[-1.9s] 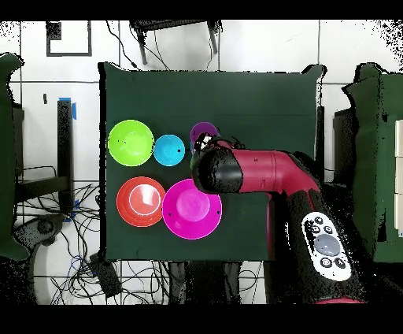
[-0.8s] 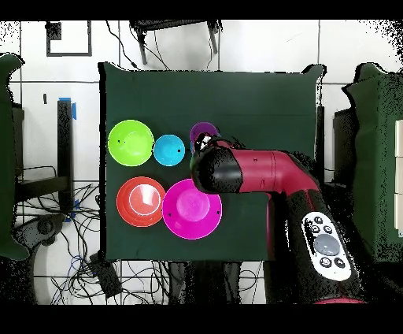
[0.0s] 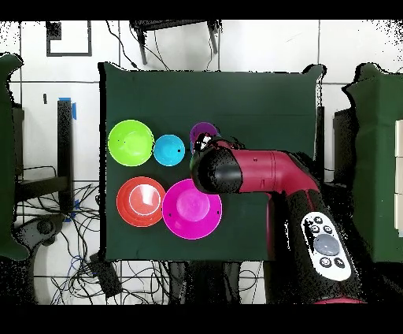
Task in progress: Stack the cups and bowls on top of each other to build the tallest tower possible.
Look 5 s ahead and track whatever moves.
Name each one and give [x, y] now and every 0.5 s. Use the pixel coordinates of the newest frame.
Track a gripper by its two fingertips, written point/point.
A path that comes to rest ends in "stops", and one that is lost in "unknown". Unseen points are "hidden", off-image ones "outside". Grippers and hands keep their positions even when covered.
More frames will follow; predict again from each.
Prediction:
purple cup: [204, 137] [206, 137] [208, 138] [209, 138] [210, 139] [210, 138] [210, 138] [209, 136] [208, 135] [203, 135] [195, 137]
gripper: [218, 139]/[218, 139] [221, 139]/[221, 139] [224, 139]/[224, 139] [224, 139]/[224, 139] [226, 139]/[226, 139] [226, 139]/[226, 139] [225, 139]/[225, 139] [225, 136]/[225, 136] [225, 136]/[225, 136] [218, 135]/[218, 135] [209, 138]/[209, 138]

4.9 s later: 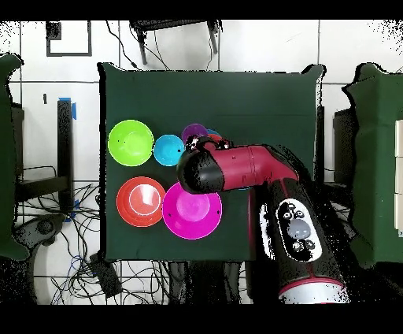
purple cup: [195, 137] [195, 137] [208, 134] [210, 132] [211, 130] [208, 132] [208, 132] [208, 132] [208, 132] [205, 133] [199, 137]
gripper: [210, 138]/[210, 138] [210, 137]/[210, 137] [224, 134]/[224, 134] [234, 130]/[234, 130] [226, 131]/[226, 131] [223, 132]/[223, 132] [223, 132]/[223, 132] [223, 132]/[223, 132] [223, 132]/[223, 132] [219, 135]/[219, 135] [211, 137]/[211, 137]

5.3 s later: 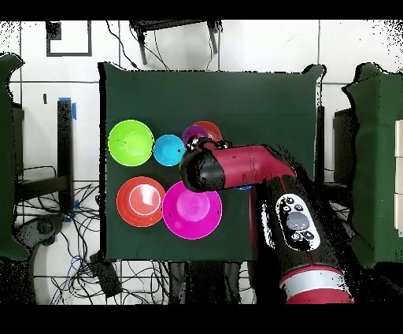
purple cup: [196, 139] [201, 137] [213, 131] [211, 129] [207, 129] [206, 129] [205, 129] [205, 132] [202, 136] [199, 139] [198, 141]
small red bowl: [204, 139] [196, 136] [191, 116] stops
gripper: [210, 139]/[210, 139] [215, 137]/[215, 137] [229, 131]/[229, 131] [227, 128]/[227, 128] [223, 128]/[223, 128] [222, 128]/[222, 128] [221, 129]/[221, 129] [220, 132]/[220, 132] [218, 136]/[218, 136] [213, 140]/[213, 140] [213, 142]/[213, 142]

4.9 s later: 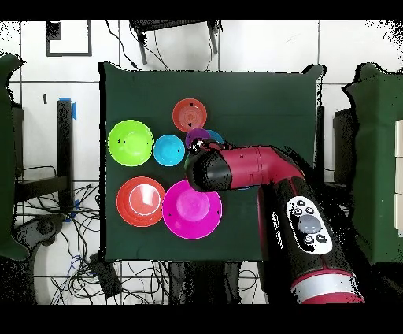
purple cup: [198, 141] [198, 141] [201, 141] [203, 141] [207, 141] [209, 133] [215, 123] [219, 116] [217, 118] [216, 123] [219, 129]
gripper: [213, 142]/[213, 142] [213, 142]/[213, 142] [214, 142]/[214, 142] [217, 143]/[217, 143] [220, 143]/[220, 143] [222, 138]/[222, 138] [228, 126]/[228, 126] [233, 118]/[233, 118] [230, 121]/[230, 121] [227, 126]/[227, 126] [228, 133]/[228, 133]

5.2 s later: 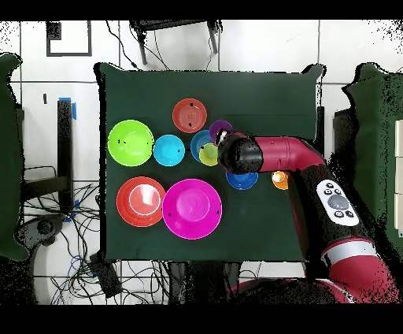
purple cup: [221, 132] [226, 131] [229, 128] [234, 123] [235, 122] [232, 124] [229, 126] stops
gripper: [232, 135]/[232, 135] [237, 134]/[237, 134] [240, 130]/[240, 130] [244, 125]/[244, 125] [243, 125]/[243, 125] [239, 127]/[239, 127] [233, 124]/[243, 128] [233, 124]/[244, 127] [233, 123]/[243, 127] [236, 122]/[247, 126] [251, 114]/[264, 119]

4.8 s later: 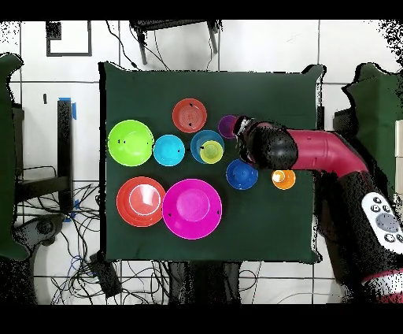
gripper: [241, 121]/[253, 126] [253, 109]/[266, 114] [247, 106]/[260, 111] [229, 104]/[244, 108] [223, 104]/[238, 108] [217, 108]/[231, 111] [201, 116]/[215, 117] [188, 120]/[202, 120] [197, 129]/[211, 129] [201, 131]/[214, 133] [201, 137]/[213, 139]

